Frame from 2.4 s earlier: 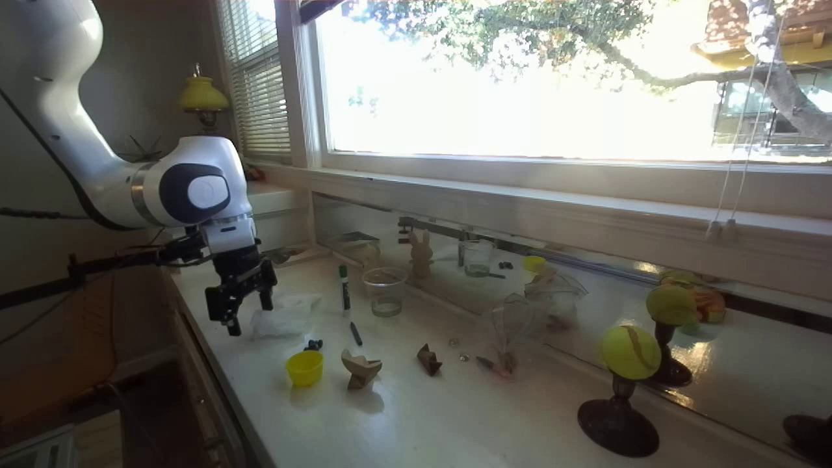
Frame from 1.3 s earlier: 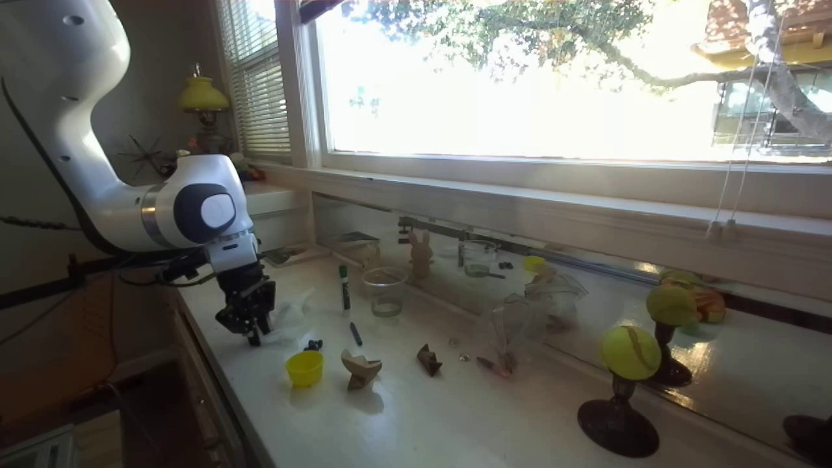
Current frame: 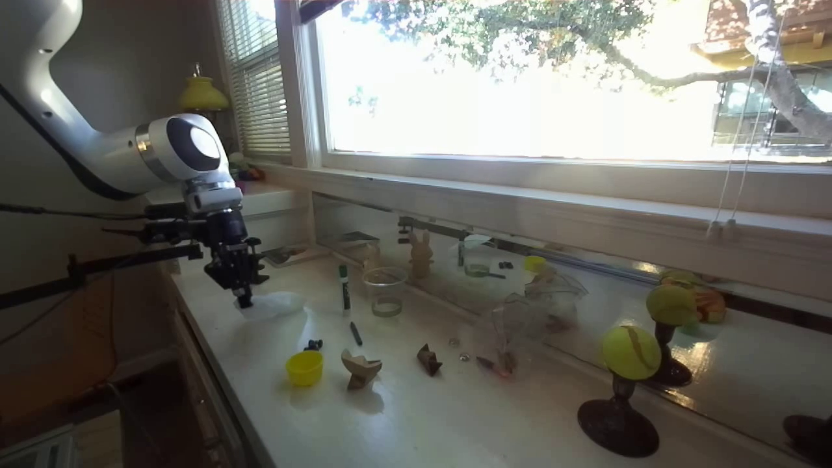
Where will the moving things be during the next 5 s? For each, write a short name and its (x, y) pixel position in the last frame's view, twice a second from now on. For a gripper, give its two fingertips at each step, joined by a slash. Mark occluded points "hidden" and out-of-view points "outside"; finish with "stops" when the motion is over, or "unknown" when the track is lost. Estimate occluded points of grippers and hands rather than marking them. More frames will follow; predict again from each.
white crumpled plastic sheet: (272, 313) (265, 304) (263, 306) (265, 308) (268, 307) (276, 290) (276, 293) (280, 298) (282, 302) stops
gripper: (249, 305)/(250, 305) (249, 298)/(249, 298) (244, 291)/(244, 291) (256, 307)/(256, 307) (260, 303)/(261, 303) (262, 266)/(262, 266) (259, 271)/(259, 271) (264, 283)/(264, 283) (266, 295)/(267, 295) (268, 302)/(268, 302) (271, 300)/(272, 300)

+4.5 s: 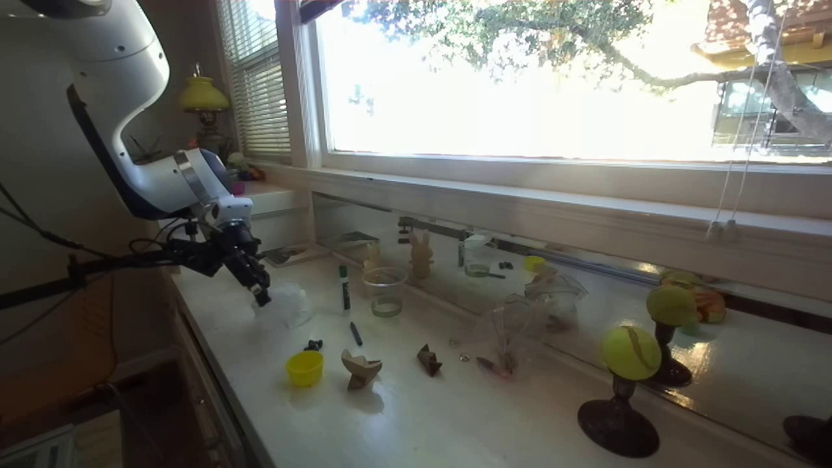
gripper: (268, 302)/(268, 302) (271, 300)/(272, 300) (273, 306)/(273, 306) (276, 312)/(277, 312) (278, 316)/(279, 316) (279, 319)/(279, 319) (277, 320)/(281, 320) (271, 316)/(285, 316) (262, 289)/(283, 291) (246, 248)/(265, 251) (225, 208)/(243, 212)

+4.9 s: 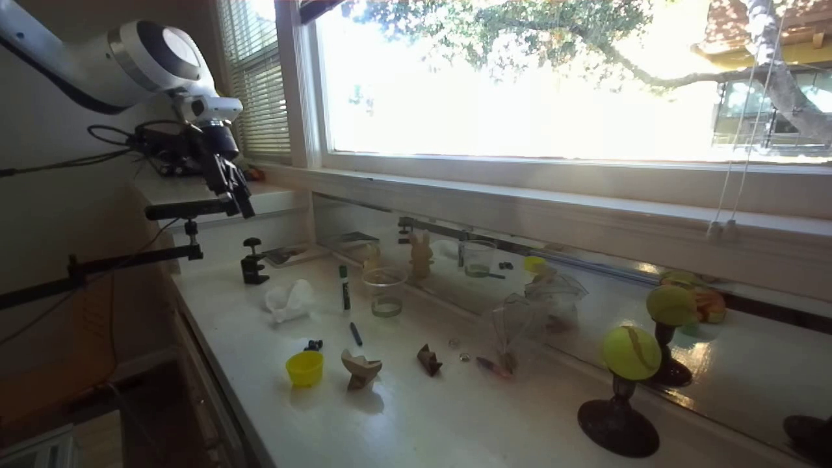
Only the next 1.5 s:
gripper: (238, 214)/(252, 217) (210, 202)/(233, 209) (227, 201)/(231, 210) (237, 202)/(237, 206)

